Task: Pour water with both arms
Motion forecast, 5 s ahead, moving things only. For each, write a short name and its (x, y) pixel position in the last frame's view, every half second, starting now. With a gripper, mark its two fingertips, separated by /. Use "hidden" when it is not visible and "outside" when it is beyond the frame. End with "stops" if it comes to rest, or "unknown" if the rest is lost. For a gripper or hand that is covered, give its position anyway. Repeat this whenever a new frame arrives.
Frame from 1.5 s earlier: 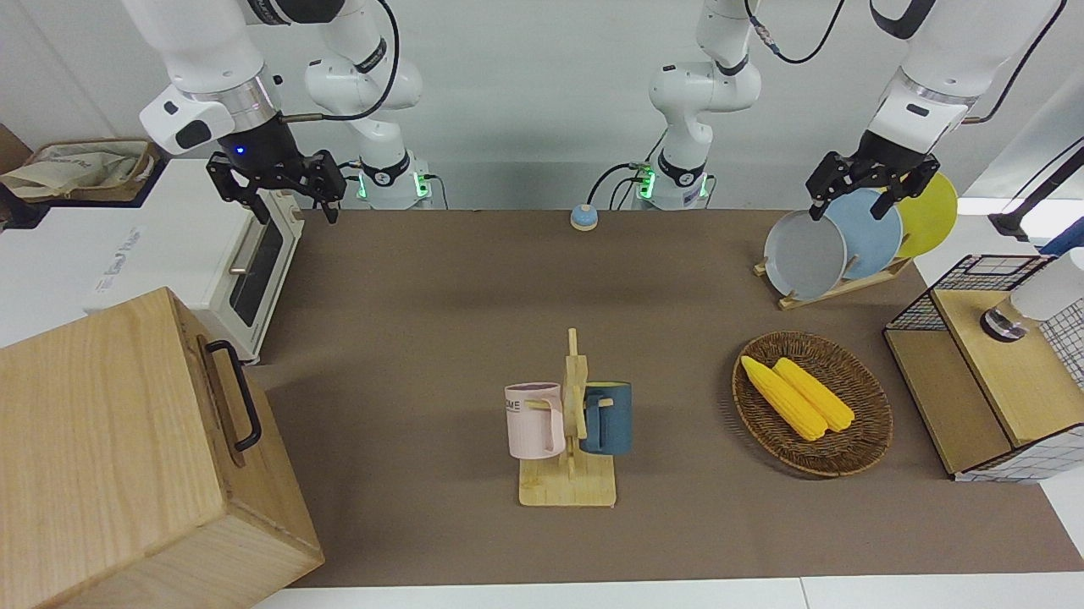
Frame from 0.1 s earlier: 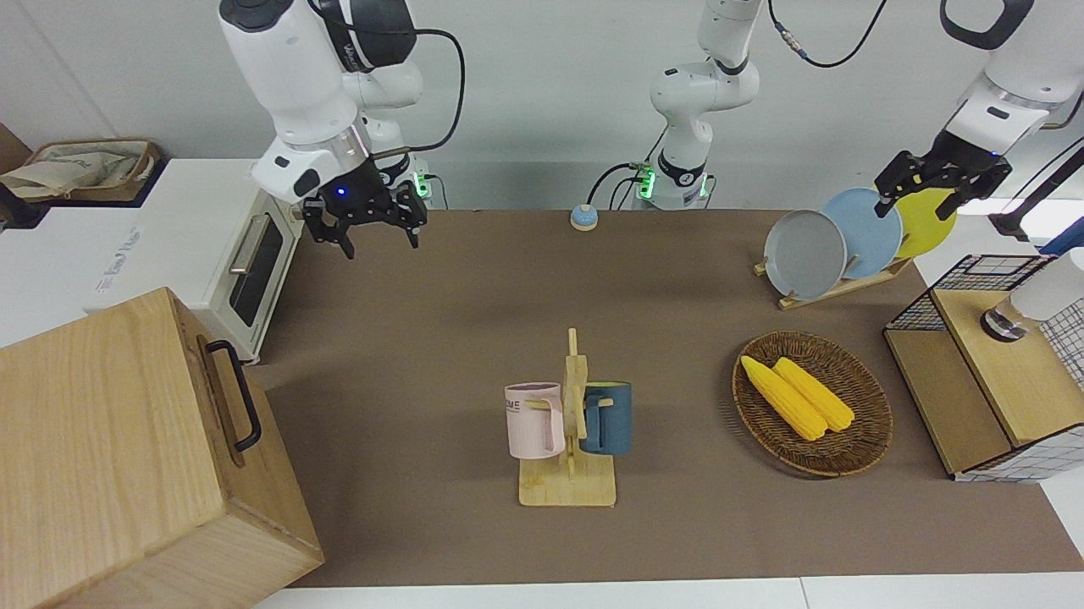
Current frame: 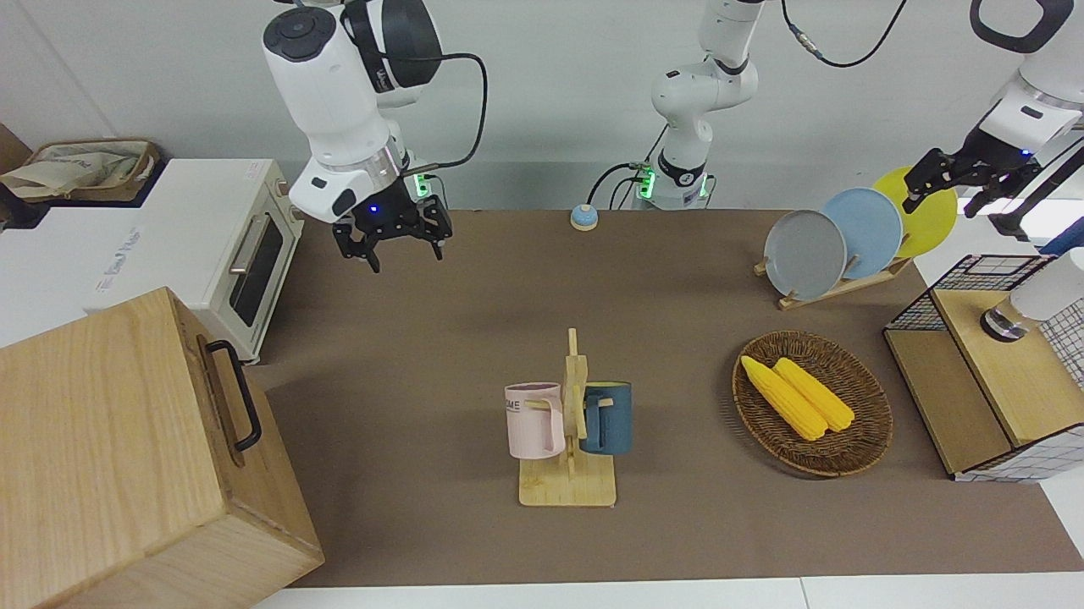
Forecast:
left gripper: (376, 271)/(440, 259) (406, 302)/(469, 287) (437, 333)/(497, 315) (456, 368)/(514, 348) (467, 392)/(517, 375) (480, 398)/(513, 385) (493, 395)/(509, 386) (502, 394)/(507, 388) (504, 398)/(509, 391) stops
right gripper: (906, 211)/(967, 215) (946, 220)/(1007, 223) (987, 228)/(1048, 230) (1013, 242)/(1068, 241) (1022, 265)/(1072, 255) (1022, 283)/(1071, 270) (1020, 291)/(1066, 280) (1018, 297)/(1060, 286) (1019, 301)/(1055, 287) (1024, 301)/(1057, 286) (1044, 291)/(1075, 279)

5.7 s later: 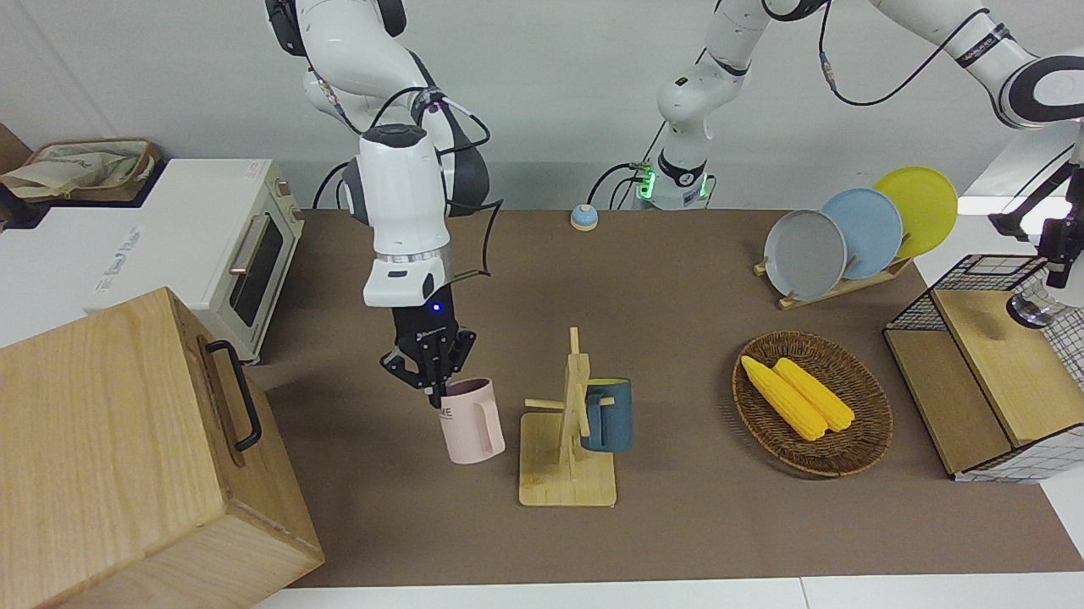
pink mug: (471, 421) (440, 387) (434, 333) (523, 304) (580, 287) (623, 291) (638, 298) (646, 305) (654, 312) stops
clear bottle with white cap: (1062, 288) (1057, 286) (1048, 284) (1018, 271) (970, 268) (905, 260) (867, 259) (837, 260) (807, 260) (778, 263) (749, 265)
left gripper: (435, 408)/(440, 401) (407, 377)/(413, 371) (405, 330)/(412, 323) (499, 295)/(507, 289) (558, 273)/(567, 270) (603, 276)/(613, 273) (622, 282)/(632, 279) (635, 287)/(646, 285) (649, 292)/(659, 292) (602, 285)/(632, 287) (546, 275)/(599, 280)
right gripper: (1052, 288)/(1082, 276) (1046, 288)/(1078, 276) (1037, 289)/(1072, 276) (991, 283)/(1033, 266) (940, 280)/(982, 263) (877, 271)/(919, 257) (840, 269)/(884, 256) (811, 268)/(855, 256) (781, 267)/(827, 257) (753, 268)/(798, 259) (725, 269)/(768, 262)

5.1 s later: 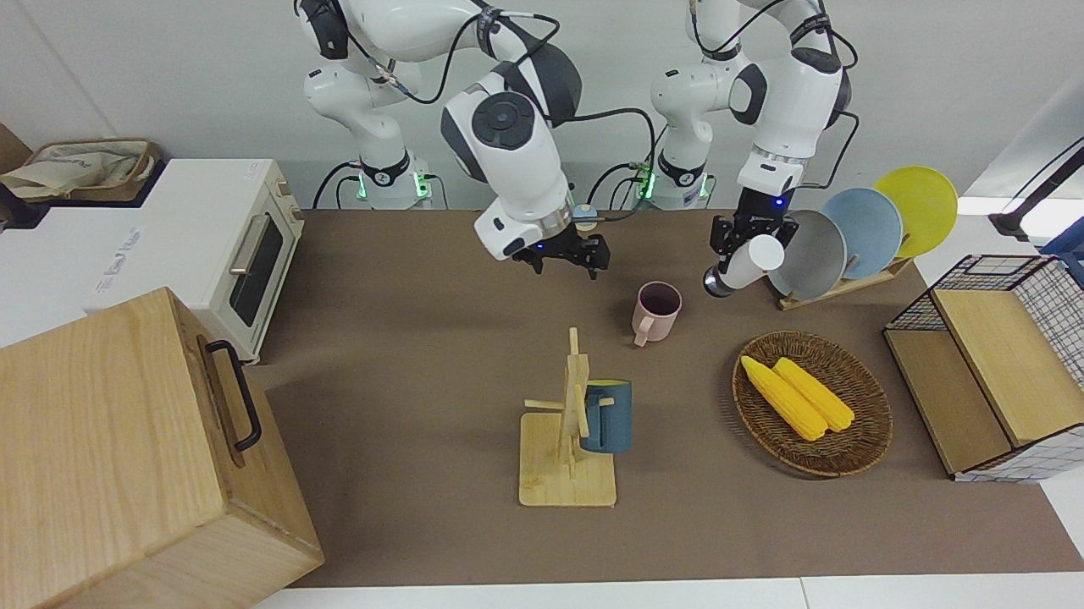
clear bottle with white cap: (745, 266) (722, 258) (698, 251) (675, 244) (668, 248) (667, 251) (666, 253) (666, 256) stops
left gripper: (539, 274)/(594, 279) (465, 282)/(524, 282) (391, 289)/(454, 285) (320, 296)/(386, 288) (287, 299)/(356, 291) (279, 294)/(350, 285) (274, 288)/(346, 279) (267, 280)/(342, 272) (261, 272)/(337, 266) stops
right gripper: (722, 269)/(764, 262) (699, 260)/(742, 255) (676, 252)/(720, 248) (655, 244)/(699, 242) (648, 248)/(694, 246) (646, 251)/(693, 249) (646, 253)/(693, 251) (645, 256)/(692, 254) stops

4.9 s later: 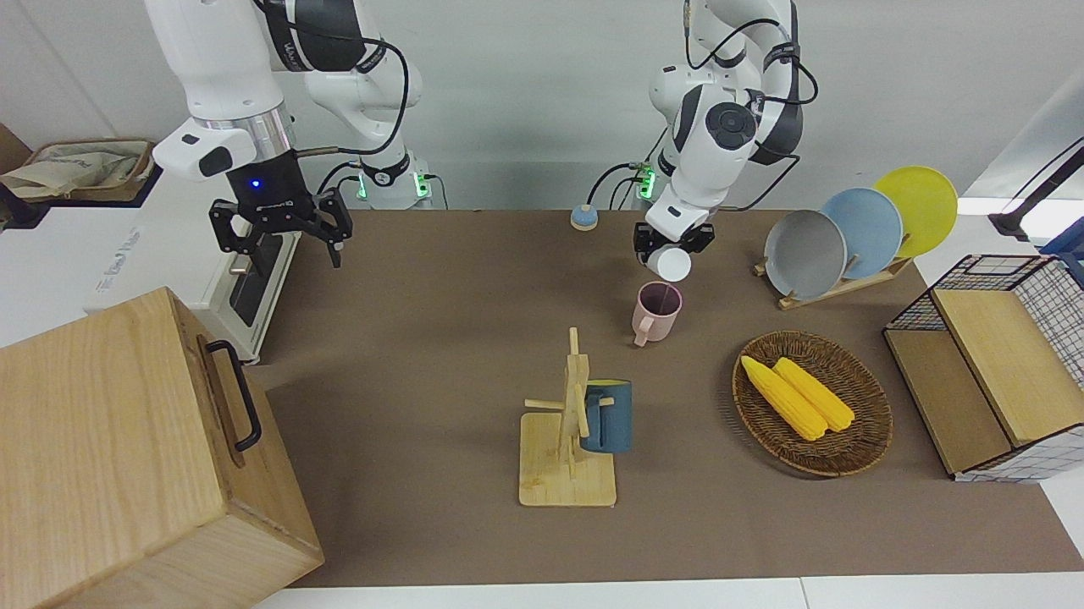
clear bottle with white cap: (667, 262) (668, 261) (669, 258) (670, 254) (673, 252) (705, 256) (774, 260) (855, 264) (928, 276) (983, 289) (1038, 303)
right gripper: (645, 262)/(691, 255) (645, 261)/(692, 254) (646, 258)/(694, 252) (648, 254)/(695, 250) (651, 253)/(698, 250) (683, 257)/(728, 253) (750, 264)/(794, 255) (826, 273)/(872, 259) (900, 286)/(944, 269) (962, 294)/(1002, 279) (1024, 303)/(1059, 289)

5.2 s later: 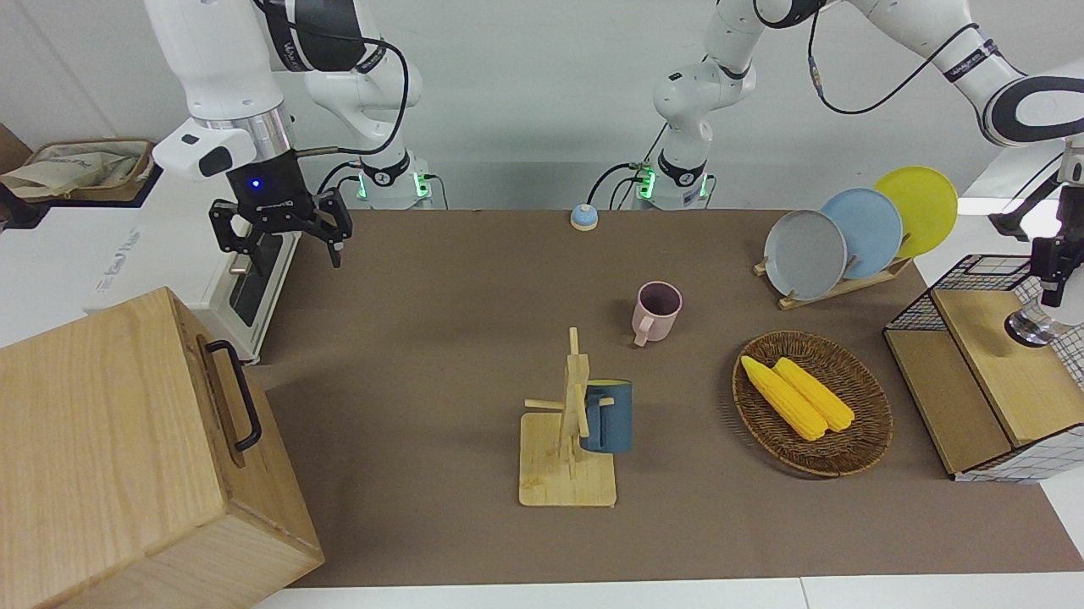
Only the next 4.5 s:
right gripper: (1048, 306)/(1082, 293) (1037, 316)/(1077, 301) (1033, 319)/(1076, 303) (1033, 316)/(1081, 299) (1022, 299)/(1079, 285) (1001, 265)/(1061, 262) (955, 248)/(1012, 247) (869, 241)/(928, 237) (788, 225)/(847, 225) (757, 223)/(820, 225)

